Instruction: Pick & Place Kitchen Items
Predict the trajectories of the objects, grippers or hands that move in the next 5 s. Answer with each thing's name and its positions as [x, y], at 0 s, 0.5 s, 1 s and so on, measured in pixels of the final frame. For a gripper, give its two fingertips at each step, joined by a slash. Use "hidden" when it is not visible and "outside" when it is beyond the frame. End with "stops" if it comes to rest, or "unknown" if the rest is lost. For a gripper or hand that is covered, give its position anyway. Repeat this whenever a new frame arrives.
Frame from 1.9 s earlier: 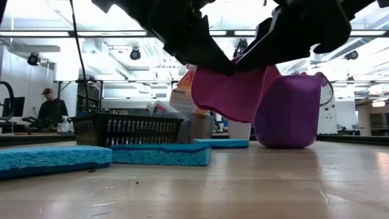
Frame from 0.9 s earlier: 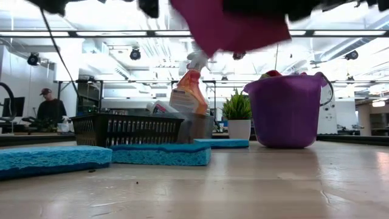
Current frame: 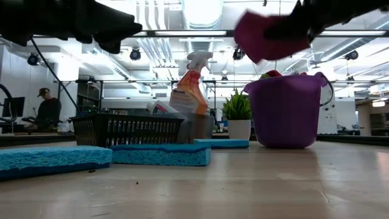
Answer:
pink cloth: [270, 37] [281, 69] [290, 93] [292, 87] [293, 82] stops
robot's left gripper: [141, 27]/[133, 19] [142, 28]/[134, 21] [141, 30]/[134, 23] [141, 33]/[133, 26] [141, 33]/[134, 26] [139, 41]/[130, 34] [110, 66]/[97, 56] [64, 56]/[26, 13] [46, 110]/outside [31, 148]/outside [24, 173]/outside
robot's right gripper: [263, 36]/[263, 36] [280, 72]/[280, 72] [285, 110]/[285, 110] [275, 93]/[276, 93] [275, 74]/[277, 76] [247, 3]/[246, 16] [254, 10]/[251, 20] outside/[255, 7] outside/[260, 1] stops

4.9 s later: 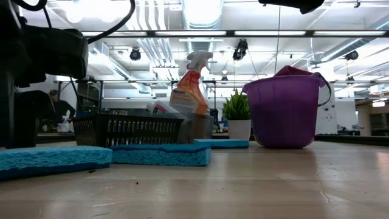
blue sponge: [43, 162] [36, 138] [29, 113] [76, 94] [118, 106] [127, 115] [133, 129] [131, 139] stops
robot's left gripper: [26, 172]/outside [14, 175]/[4, 172] outside [74, 96]/[74, 95] [112, 110]/[112, 110] [118, 110]/[118, 110] [113, 124]/[114, 121] [124, 110]/[124, 102] [153, 59]/[146, 49] [166, 43]/[159, 37] [152, 54]/[146, 48]
robot's right gripper: outside/[260, 1] outside/[260, 1] outside/[260, 1] outside/[260, 1] outside/[260, 1] outside/[260, 1] outside/[260, 2] outside/[261, 3] [254, 21]/[250, 28] [217, 97]/[212, 93] [196, 163]/[189, 144]

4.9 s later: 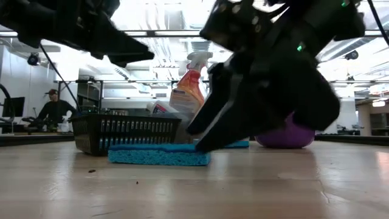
blue sponge: [160, 155] [157, 129] [155, 103] [152, 78] [146, 93] [136, 108] [128, 115] [125, 118] [127, 120] [123, 118] [116, 109]
robot's left gripper: [154, 55]/[147, 49] [146, 50]/[139, 44] [145, 51]/[138, 44] [140, 26]/[129, 14] [128, 18]/[115, 5] [129, 22]/[117, 10] [129, 22]/[117, 10] [129, 22]/[117, 10] [130, 23]/[118, 11] [128, 30]/[117, 18] [123, 68]/[116, 57]
robot's right gripper: [199, 149]/[192, 134] [187, 166]/[184, 153] [191, 150]/[191, 150] [182, 78]/[182, 78] [166, 90]/[166, 90] [157, 102]/[157, 102] [147, 113]/[147, 112] [151, 115]/[149, 110] [148, 113]/[147, 100] [141, 109]/[139, 98] [132, 95]/[133, 86]

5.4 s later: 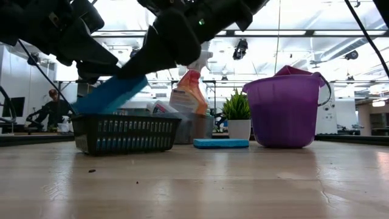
blue sponge: [131, 139] [131, 139] [131, 139] [131, 139] [132, 140] [133, 140] [135, 140] [141, 140] [147, 140] stops
blue sponge: [109, 99] [101, 109] [101, 109] [101, 109] [104, 111] [107, 115] [110, 115] [117, 117] [124, 119] stops
black plastic basket: [125, 134] [125, 134] [125, 134] [125, 134] [127, 134] [129, 134] [132, 134] [139, 134] [145, 134] stops
robot's left gripper: [123, 73]/[116, 63] [123, 74]/[116, 64] [110, 50]/[96, 35] [94, 34]/[76, 14] [114, 17]/[106, 3] [113, 18]/[106, 4] [113, 18]/[105, 4] [113, 18]/[105, 4] [90, 33]/[71, 15] [54, 88]/outside outside
robot's right gripper: [119, 76]/[122, 75] [119, 41]/[123, 44] outside/[112, 14] [108, 26]/[116, 34] [56, 62]/[57, 62] [66, 101]/[66, 101] [101, 109]/[101, 109] [105, 95]/[105, 95] [37, 12]/[38, 12] outside outside

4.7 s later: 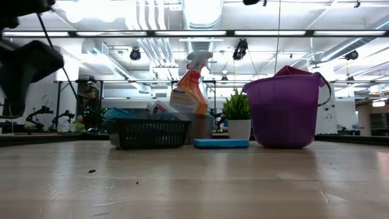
blue sponge: hidden hidden hidden [15, 33] [130, 72] [137, 98] [142, 119] [142, 119] [142, 119] [142, 119] [138, 119]
robot's left gripper: [21, 108]/outside outside outside outside [126, 81]/[126, 81] [136, 116]/[136, 116] [141, 114]/[145, 111] [168, 45]/[169, 32] [190, 70]/[192, 65] [217, 101]/[217, 101] [219, 127]/[219, 127]

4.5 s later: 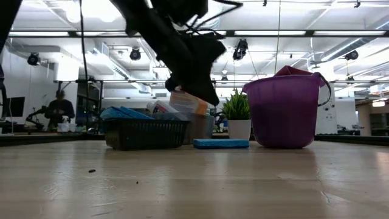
blue sponge: [146, 141] [144, 141] [140, 141] [134, 141] [129, 141] stops
blue sponge: [122, 120] [119, 120] [114, 120] [105, 119] [99, 119] stops
blue sponge: [142, 119] [138, 119] [134, 119] [127, 119] [123, 119] stops
blue sponge: [221, 144] [221, 144] [222, 144] [228, 147] [233, 150] [233, 150] [233, 150] [233, 150] [233, 150] [228, 150] [200, 124]
black plastic basket: [145, 134] [142, 134] [138, 134] [132, 134] [127, 134] stops
robot's left gripper: [217, 101]/[217, 101] [219, 127]/[219, 127] [217, 141]/[217, 141] [222, 144]/[222, 144] [224, 145]/[224, 145] [279, 21]/[279, 21] [187, 21]/[187, 21] [113, 19]/[113, 19] [101, 25]/[101, 25] [103, 13]/[103, 13] [103, 21]/[103, 21]
robot's right gripper: outside outside outside outside outside outside outside [222, 93]/[218, 99] [239, 120]/[234, 123] [236, 164]/[233, 151] [212, 136]/[212, 136]

